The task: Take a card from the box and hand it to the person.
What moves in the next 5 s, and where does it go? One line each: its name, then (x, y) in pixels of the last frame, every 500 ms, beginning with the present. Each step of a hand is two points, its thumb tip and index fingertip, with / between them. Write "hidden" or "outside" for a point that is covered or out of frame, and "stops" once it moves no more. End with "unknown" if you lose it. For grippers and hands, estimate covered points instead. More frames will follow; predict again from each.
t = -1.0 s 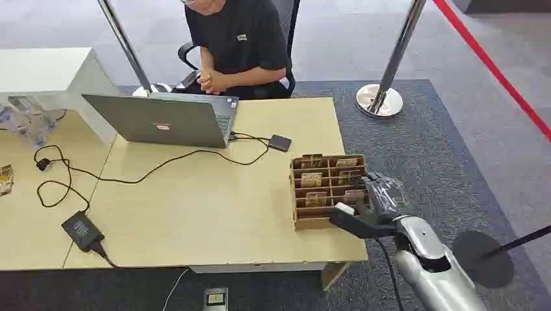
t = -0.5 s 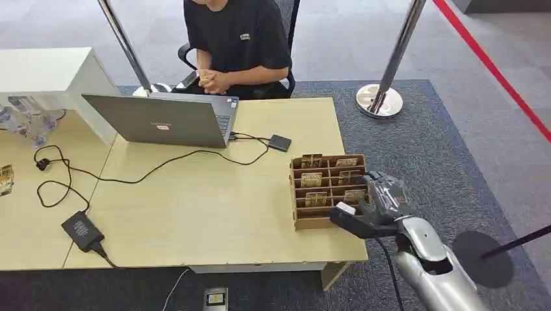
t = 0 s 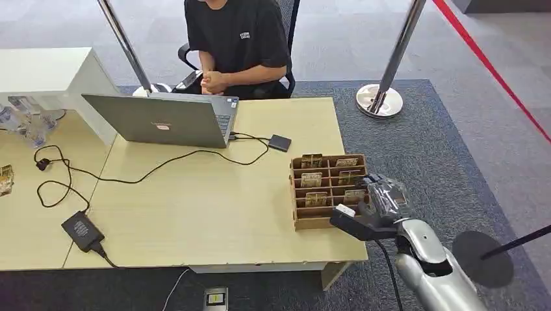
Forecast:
wooden compartment box: (331, 192) (331, 192) (333, 192) (333, 192) (331, 186) (330, 176) stops
gold printed card: (354, 198) (354, 198) (355, 200) (356, 201) (355, 191) (350, 161) (349, 155) hidden hidden hidden (321, 123)
five-fingered robot hand: (361, 204)/(359, 181) (359, 204)/(357, 181) (361, 203)/(360, 187) (362, 203)/(361, 191) (361, 190)/(361, 179) (361, 167)/(357, 156) (356, 155)/(350, 143) (346, 141)/(341, 129) (335, 127)/(332, 115) (328, 125)/(327, 114) (326, 128)/(326, 118)
human hand on the left: (204, 75)/(207, 87) (200, 75)/(203, 88) (204, 73)/(205, 87) (205, 74)/(205, 87) (198, 72)/(203, 83) (200, 76)/(204, 89) (215, 85)/(220, 95) (220, 88)/(220, 97) (224, 90)/(220, 99) stops
human hand on the right: (206, 73)/(201, 82) (203, 73)/(195, 88) (205, 72)/(196, 86) (206, 73)/(197, 86) (203, 69)/(195, 76) (203, 74)/(195, 83) (215, 82)/(214, 91) (263, 90)/(259, 101) (310, 98)/(304, 110) (327, 108)/(320, 117) (323, 114)/(316, 119)

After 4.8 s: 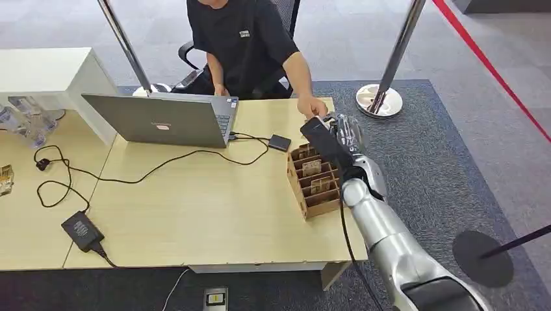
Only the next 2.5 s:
gold printed card: (321, 123) (320, 122) (309, 112) (293, 113) (291, 125) (291, 125)
five-fingered robot hand: (326, 128)/(325, 119) (326, 127)/(326, 116) (332, 129)/(347, 90) (414, 169)/(448, 125) outside outside
human hand on the right: (323, 114)/(316, 119) (322, 113)/(315, 119) (318, 107)/(310, 111) (301, 107)/(304, 113) (313, 134)/(322, 142) (324, 145)/(331, 151)

